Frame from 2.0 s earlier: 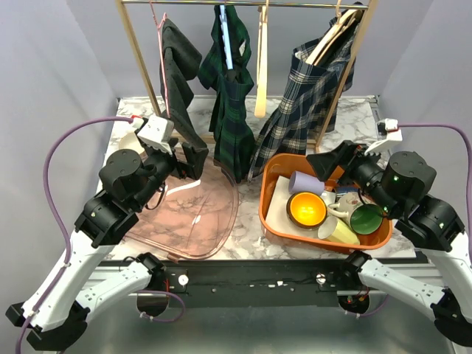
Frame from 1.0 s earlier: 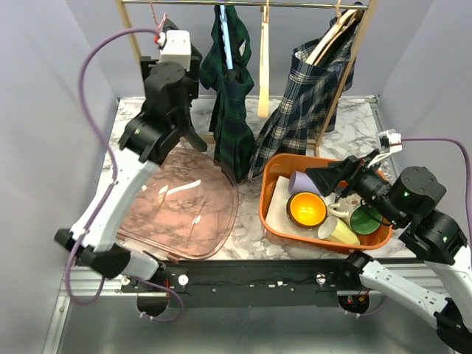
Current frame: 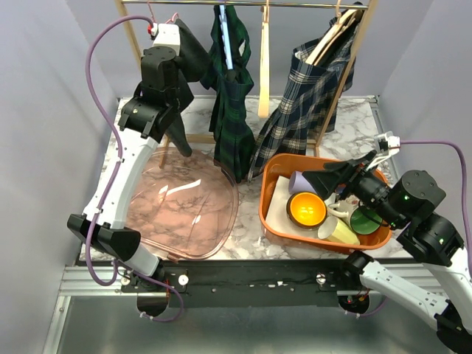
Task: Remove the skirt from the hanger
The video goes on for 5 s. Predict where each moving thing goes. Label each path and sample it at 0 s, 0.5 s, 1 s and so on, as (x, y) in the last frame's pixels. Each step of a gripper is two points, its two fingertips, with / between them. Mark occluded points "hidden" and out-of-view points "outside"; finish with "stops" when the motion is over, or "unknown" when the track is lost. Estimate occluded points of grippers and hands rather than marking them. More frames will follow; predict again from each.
dark grey dotted skirt: (181, 83) (181, 80) (182, 74) (173, 94) (163, 114) (163, 132) (164, 138) (151, 148) (151, 154) (159, 158) (195, 183)
pink wire hanger: (164, 58) (163, 53) (158, 49) (150, 65) (141, 81) (142, 100) (141, 102) (109, 99) (84, 91) (70, 86) (60, 85)
robot's left gripper: (152, 71)/(162, 71) (157, 61)/(157, 61) (155, 54)/(155, 54) (146, 58)/(146, 58) (131, 90)/(131, 90) (136, 110)/(136, 110) (139, 115)/(139, 115) (103, 106)/(103, 106) (82, 104)/(82, 104) (78, 100)/(78, 100) (68, 102)/(68, 102)
robot's right gripper: (303, 169)/(322, 162) (304, 170)/(320, 161) (302, 169)/(319, 159) (287, 155)/(305, 145) (229, 148)/(240, 131) (137, 192)/(157, 167) (152, 187)/(152, 187) (178, 203)/(178, 203) (182, 207)/(182, 207) (221, 184)/(221, 184) (247, 170)/(247, 170)

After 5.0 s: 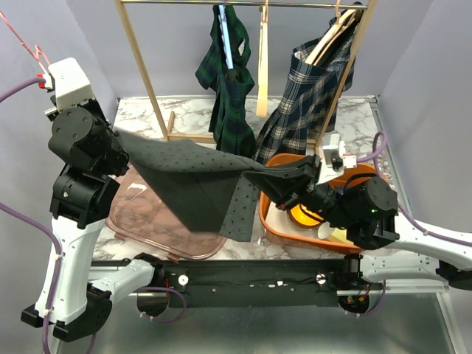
dark grey dotted skirt: (195, 183) (212, 214) (193, 188) (189, 199) (186, 211) (184, 216) stops
pink wire hanger: (60, 85) (66, 75) (63, 68) (65, 68) (101, 80) (142, 93) (159, 81) (167, 66) (169, 54) (161, 44) (166, 47)
robot's left gripper: (68, 102)/(68, 102) (76, 98)/(76, 98) (69, 100)/(69, 100) (71, 98)/(71, 98) (100, 100)/(100, 100) (138, 115)/(138, 115) (157, 97)/(157, 97) (157, 79)/(157, 79) (163, 66)/(163, 66) (153, 55)/(153, 55) (157, 67)/(168, 68)
robot's right gripper: (246, 170)/(246, 170) (199, 171)/(199, 171) (173, 128)/(173, 128) (156, 131)/(156, 131) (160, 187)/(160, 187) (181, 198)/(202, 179) (213, 189)/(232, 168) (222, 195)/(240, 173) (225, 196)/(243, 174) (226, 197)/(244, 176) (230, 198)/(246, 177)

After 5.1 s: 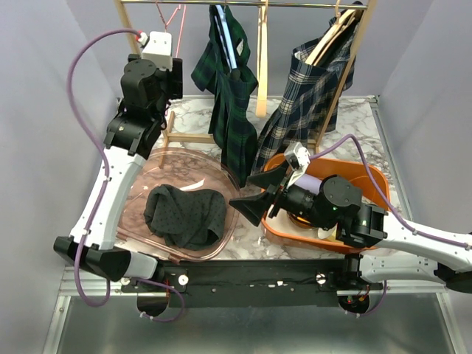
robot's left gripper: (148, 71)/(174, 73) (137, 123)/(163, 118) (177, 211)/(187, 204) (162, 188)/(179, 174) (159, 125)/(183, 116) (210, 80)/(241, 79) (220, 57)/(245, 58) (224, 56)/(228, 56) (225, 51)/(226, 51) (221, 44)/(223, 44) (214, 50)/(216, 50)
robot's right gripper: (230, 199)/(246, 178) (229, 204)/(246, 185) (225, 209)/(242, 190) (234, 206)/(250, 188) (245, 200)/(262, 184) (245, 201)/(263, 185) (244, 201)/(262, 185) (244, 199)/(262, 183) stops

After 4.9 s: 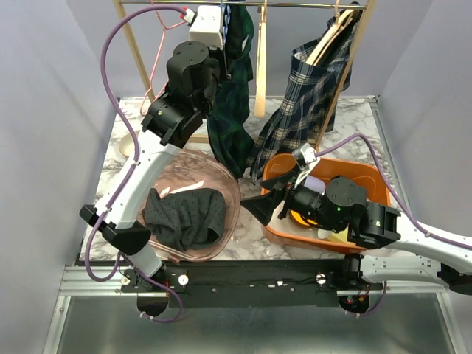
green plaid skirt: (229, 91) (221, 103) (218, 107) (211, 111) (204, 121) (200, 132) (193, 133) (193, 135) (203, 136) (215, 140) (223, 139)
light blue plastic hanger: (223, 37) (211, 45) (208, 50) (199, 55) (191, 62) (185, 67) (177, 68) (173, 72) (185, 76) (200, 87) (209, 88)
robot's left gripper: (216, 48)/(218, 48) (206, 55)/(208, 56) (202, 60)/(204, 60) (192, 64)/(194, 65) (182, 72)/(184, 72) (171, 82)/(173, 82) (166, 84)/(168, 84) (160, 85)/(162, 85) (167, 92)/(169, 92) (183, 106)/(185, 106) (192, 108)/(194, 108)
robot's right gripper: (241, 199)/(259, 182) (242, 192)/(261, 176) (240, 189)/(260, 173) (237, 188)/(257, 172) (226, 179)/(247, 162) (185, 172)/(208, 155) (158, 178)/(176, 170) (186, 185)/(186, 185) (199, 189)/(199, 189) (208, 193)/(208, 193) (212, 193)/(212, 193)

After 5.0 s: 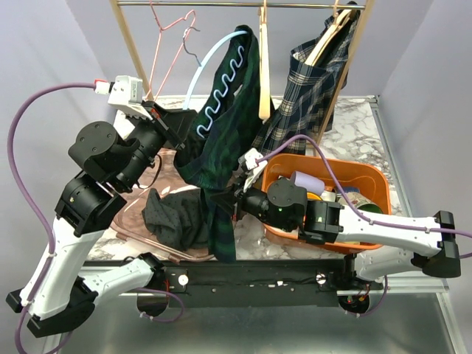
green plaid skirt: (223, 139) (220, 141) (216, 148) (217, 153) (215, 157) (212, 161) (211, 161) (209, 164) (210, 168) (207, 130) (194, 122)
light blue plastic hanger: (209, 88) (210, 90) (209, 97) (216, 103) (215, 108) (209, 113) (207, 115) (205, 117) (213, 120) (191, 79) (173, 66)
robot's left gripper: (192, 108)/(193, 108) (193, 111)/(194, 112) (186, 120)/(188, 121) (191, 125)/(193, 126) (193, 123)/(199, 126) (194, 108)/(204, 113) (193, 112)/(205, 118) (196, 116)/(199, 117) (203, 113)/(204, 113) (179, 80)/(180, 81) (158, 69)/(159, 69)
robot's right gripper: (212, 193)/(212, 193) (213, 164)/(234, 146) (202, 84)/(229, 66) (190, 79)/(200, 72) (196, 76)/(196, 76) (192, 83)/(192, 83) (190, 86)/(190, 86) (190, 85)/(190, 85) (187, 106)/(217, 80) (197, 159)/(215, 128) (168, 194)/(187, 170)

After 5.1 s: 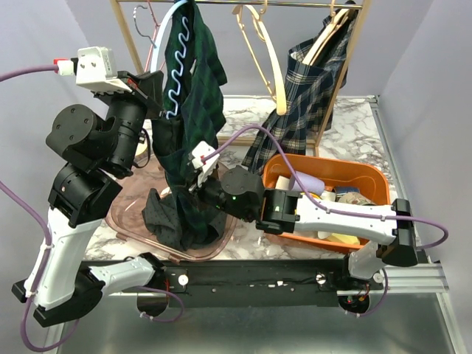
green plaid skirt: (190, 120) (189, 129) (202, 136) (196, 142) (209, 186) (185, 161) (173, 132) (172, 165) (170, 195) (165, 200) (161, 209)
light blue plastic hanger: (168, 63) (165, 72) (153, 95) (136, 114) (84, 145) (71, 132) (53, 124) (43, 123) (52, 121) (60, 117) (56, 113)
robot's left gripper: (155, 69)/(157, 69) (154, 67)/(156, 67) (142, 72)/(144, 72) (119, 103)/(120, 104) (58, 152)/(60, 153) (51, 138)/(52, 138) (32, 136)/(33, 136) (16, 141)/(17, 140) (37, 134)/(39, 134) (45, 127)/(46, 127) (39, 124)/(41, 124)
robot's right gripper: (175, 186)/(177, 184) (196, 197)/(196, 197) (205, 207)/(205, 207) (194, 203)/(194, 203) (186, 200)/(186, 200) (171, 106)/(171, 106) (166, 58)/(166, 58) (162, 106)/(162, 106) (141, 144)/(141, 144) (122, 153)/(122, 153) (164, 182)/(164, 182)

